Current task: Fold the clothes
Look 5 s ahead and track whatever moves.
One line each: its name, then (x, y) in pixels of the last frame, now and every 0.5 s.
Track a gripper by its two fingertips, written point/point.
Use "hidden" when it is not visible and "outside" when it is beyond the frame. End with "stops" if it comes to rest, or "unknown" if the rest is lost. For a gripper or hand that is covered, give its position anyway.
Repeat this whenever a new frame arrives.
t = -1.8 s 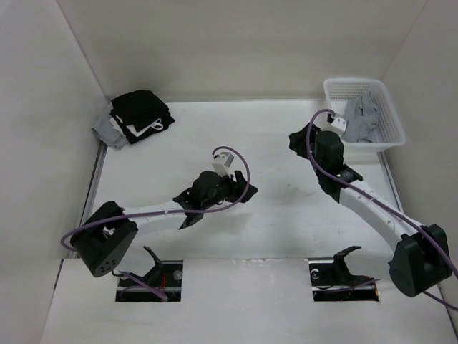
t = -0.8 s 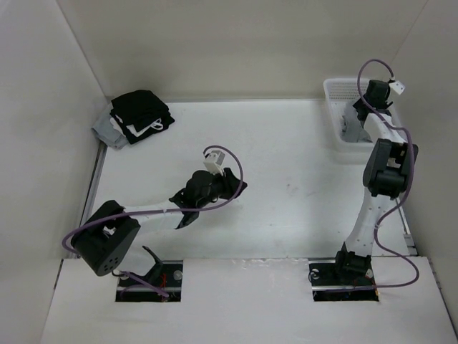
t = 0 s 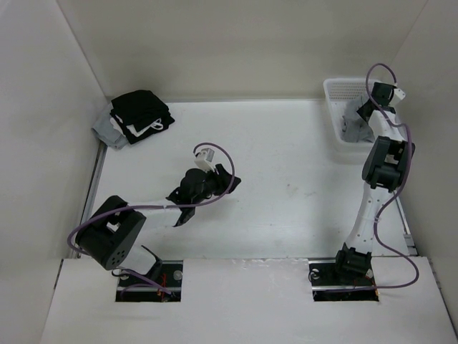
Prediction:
gray tank top: (359, 120) (357, 122) (338, 98) (300, 153) (273, 195) (273, 195) (272, 195) (267, 197) (266, 198) (265, 197) (262, 190)
robot's left gripper: (232, 179)/(239, 179) (230, 178)/(237, 177) (224, 173)/(231, 172) (186, 163)/(195, 159) (201, 202)/(211, 200) (227, 231)/(234, 232) (231, 239)/(236, 239) (203, 209)/(205, 209) (190, 210)/(192, 209) (191, 209)/(193, 208) (187, 203)/(189, 202)
robot's right gripper: (365, 115)/(370, 120) (365, 121)/(365, 121) (355, 42)/(355, 42) (238, 169)/(243, 168) (266, 192)/(269, 193) (287, 211)/(294, 214) (286, 210)/(293, 213) (287, 217)/(296, 221) (282, 221)/(289, 224) (282, 224)/(287, 227) (283, 225)/(283, 225)

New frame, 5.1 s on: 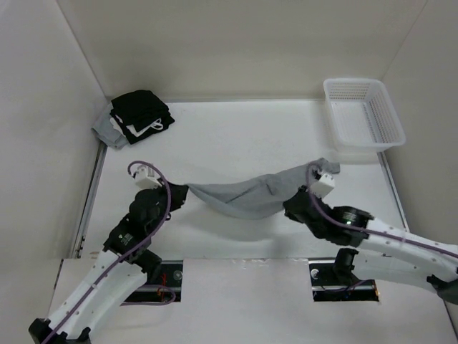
gray tank top: (262, 189) (210, 155) (224, 142) (222, 80) (220, 103) (218, 159) (212, 182) (215, 164) (217, 153) stops
robot's left gripper: (184, 185)/(185, 184) (98, 125)/(100, 125) (144, 100)/(146, 98) (131, 39)/(133, 37) (137, 71)/(139, 69) (148, 174)/(150, 173) (147, 210)/(149, 208) (153, 164)/(155, 162) (156, 139)/(161, 131) (168, 173)/(175, 166) (172, 194)/(179, 186)
robot's right gripper: (286, 202)/(286, 202) (358, 107)/(358, 107) (305, 77)/(305, 77) (304, 14)/(304, 14) (312, 68)/(312, 68) (289, 196)/(289, 196) (278, 236)/(278, 236) (266, 138)/(266, 138) (256, 109)/(265, 112) (271, 155)/(273, 156) (269, 171)/(276, 174)

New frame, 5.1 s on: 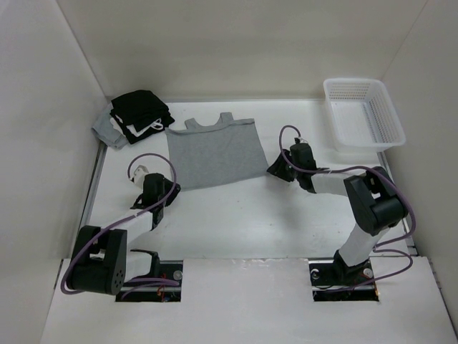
gray tank top: (217, 153) (218, 156) (225, 178) (232, 217) (236, 199) (234, 179) (236, 181) (239, 189) stops
robot's left gripper: (173, 191)/(178, 185) (173, 189)/(174, 187) (157, 163)/(158, 163) (158, 186)/(159, 185) (177, 162)/(179, 160) (181, 143)/(182, 142) (181, 183)/(182, 182) (188, 213)/(192, 210) (211, 210)/(217, 207) (190, 201)/(196, 196) (209, 196)/(216, 193)
robot's right gripper: (268, 170)/(274, 172) (268, 171)/(268, 171) (288, 170)/(288, 170) (296, 192)/(296, 192) (284, 157)/(284, 157) (282, 139)/(282, 139) (291, 173)/(291, 173) (295, 189)/(300, 192) (283, 179)/(283, 179) (273, 202)/(273, 202) (287, 189)/(294, 194)

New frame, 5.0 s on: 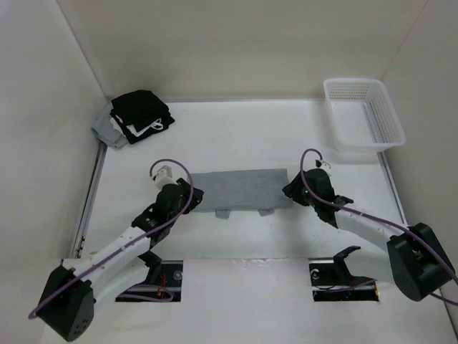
gray tank top: (240, 191) (241, 191) (245, 191) (244, 192) (232, 192) (227, 193) (227, 193) (227, 193) (227, 193) (226, 190) (225, 188)
robot's left gripper: (195, 196)/(202, 192) (226, 195)/(233, 193) (211, 184)/(218, 182) (207, 183)/(213, 181) (198, 186)/(204, 183) (186, 183)/(192, 180) (200, 195)/(206, 192) (201, 197)/(207, 194) (205, 198)/(207, 197) (203, 196)/(205, 195) (197, 198)/(199, 196)
robot's right gripper: (283, 189)/(290, 193) (285, 189)/(292, 194) (283, 193)/(283, 193) (278, 174)/(278, 174) (228, 182)/(228, 182) (206, 187)/(217, 186) (214, 172)/(221, 171) (203, 176)/(212, 174) (208, 175)/(208, 175) (207, 166)/(208, 165) (222, 158)/(230, 158)

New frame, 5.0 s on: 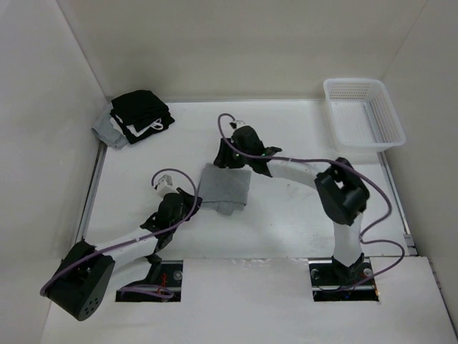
robot's left gripper: (198, 199)/(200, 197) (196, 199)/(198, 198) (193, 202)/(195, 201) (208, 194)/(213, 191) (244, 199)/(254, 198) (245, 196)/(254, 194) (247, 193)/(250, 191) (243, 198)/(245, 198) (242, 201)/(249, 197) (212, 180)/(219, 178) (160, 192)/(172, 183)
robot's right gripper: (215, 162)/(224, 162) (247, 175)/(254, 176) (253, 171)/(253, 171) (253, 172)/(260, 175) (250, 175)/(255, 177) (250, 176)/(254, 178) (252, 175)/(252, 175) (251, 175)/(253, 176) (252, 169)/(258, 172) (274, 168)/(274, 168) (286, 170)/(299, 175)

